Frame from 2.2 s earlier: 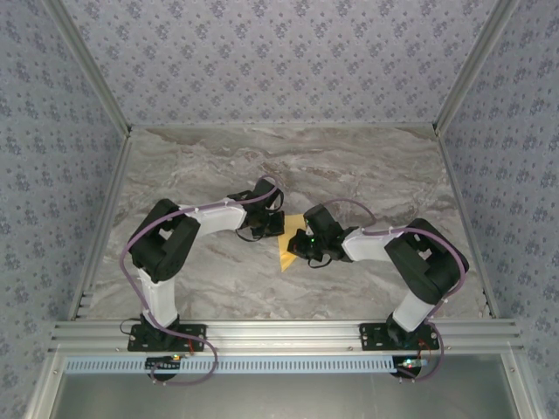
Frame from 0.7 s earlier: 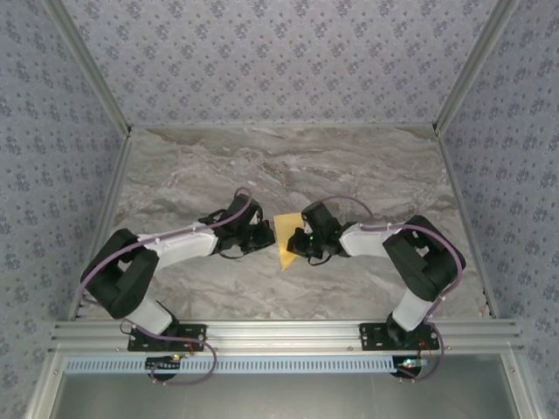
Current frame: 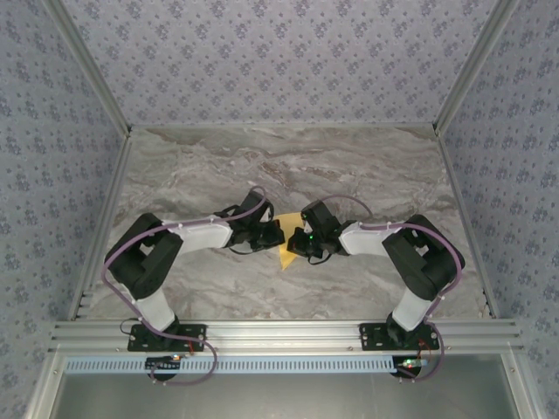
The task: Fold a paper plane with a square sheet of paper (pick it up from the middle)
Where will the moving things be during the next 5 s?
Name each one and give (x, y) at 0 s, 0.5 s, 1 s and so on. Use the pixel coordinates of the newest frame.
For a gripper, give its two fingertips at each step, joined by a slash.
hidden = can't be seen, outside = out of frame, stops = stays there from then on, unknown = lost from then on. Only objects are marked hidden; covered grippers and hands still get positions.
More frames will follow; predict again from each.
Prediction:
robot's right gripper: (290, 249)/(290, 249) (292, 249)/(292, 249) (298, 246)/(298, 246) (294, 245)/(294, 245) (308, 241)/(308, 241) (298, 241)/(298, 241) (317, 228)/(317, 228) (291, 252)/(291, 252) (286, 259)/(286, 259) (284, 262)/(284, 262) (280, 266)/(280, 266)

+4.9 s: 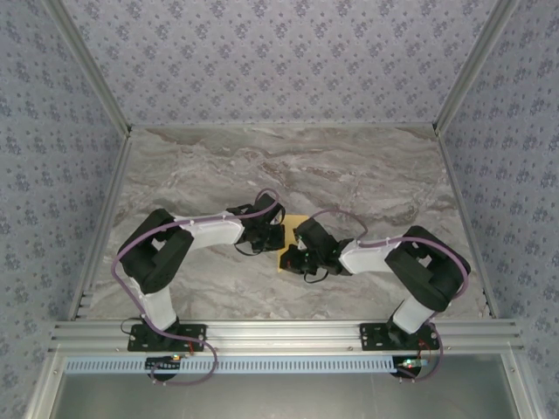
robot's left gripper: (280, 246)/(280, 246) (279, 246)/(280, 246) (279, 246)/(280, 246) (279, 245)/(280, 245) (276, 240)/(285, 239) (279, 260)/(280, 260) (279, 266)/(280, 265) stops
robot's right gripper: (280, 266)/(280, 266) (277, 266)/(277, 266) (277, 267)/(277, 267) (299, 242)/(299, 242) (299, 246)/(299, 246) (299, 246)/(299, 246) (299, 246)/(299, 246) (300, 247)/(300, 247) (300, 247)/(300, 247) (300, 246)/(300, 246) (291, 251)/(291, 251)

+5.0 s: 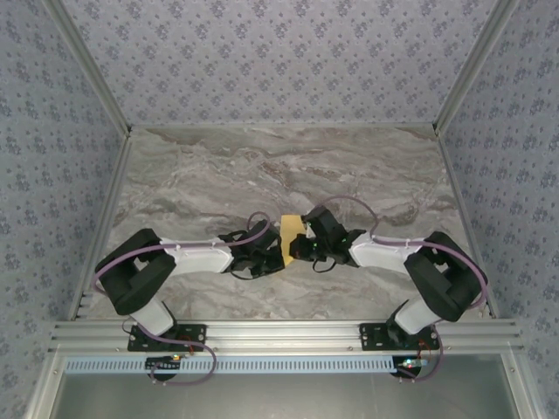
robot's left gripper: (280, 267)/(281, 267) (280, 267)/(280, 267) (282, 267)/(282, 266) (281, 265)/(283, 264) (280, 243)/(281, 243) (277, 246)/(278, 246) (277, 246)/(277, 246) (277, 246)/(277, 246) (276, 246)/(277, 246) (276, 246)/(277, 246) (266, 242)/(275, 240)
robot's right gripper: (291, 251)/(291, 251) (286, 258)/(286, 258) (304, 243)/(304, 243) (320, 232)/(322, 233) (311, 241)/(319, 247) (304, 242)/(312, 247) (305, 240)/(312, 244) (298, 238)/(302, 241) (298, 238)/(304, 243) (298, 233)/(302, 238) (299, 238)/(299, 238)

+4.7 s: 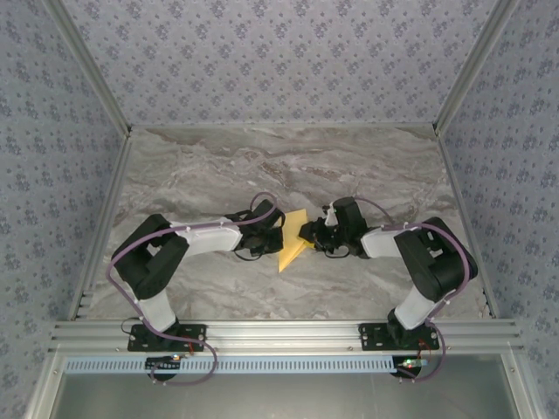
yellow folded paper: (293, 237) (298, 232) (307, 224) (315, 233) (322, 242) (322, 243) (323, 243) stops
robot's left gripper: (276, 246)/(277, 246) (260, 233)/(278, 231) (253, 225)/(279, 225) (275, 236)/(298, 249) (298, 245)/(312, 260) (306, 248)/(313, 256) (309, 250)/(312, 254) (308, 252)/(311, 253) (315, 256)/(317, 256) (318, 257)/(321, 257) (311, 257)/(320, 257)
robot's right gripper: (297, 235)/(300, 239) (304, 234)/(304, 234) (310, 220)/(310, 220) (326, 237)/(326, 237) (327, 242)/(327, 242) (325, 243)/(326, 244) (324, 236)/(334, 249) (326, 232)/(340, 243) (321, 240)/(331, 246) stops

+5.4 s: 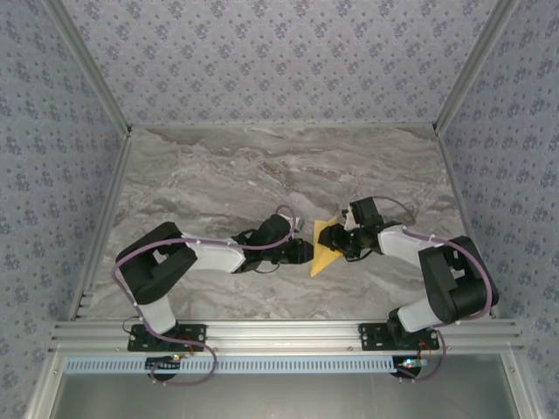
yellow folded paper: (327, 244) (327, 244) (327, 244) (323, 245) (313, 246) (313, 250) (317, 250) stops
robot's left gripper: (309, 253)/(314, 253) (311, 256)/(318, 256) (319, 251)/(323, 251) (314, 251)/(314, 251) (300, 250)/(300, 250) (304, 258)/(305, 258) (312, 258)/(312, 258) stops

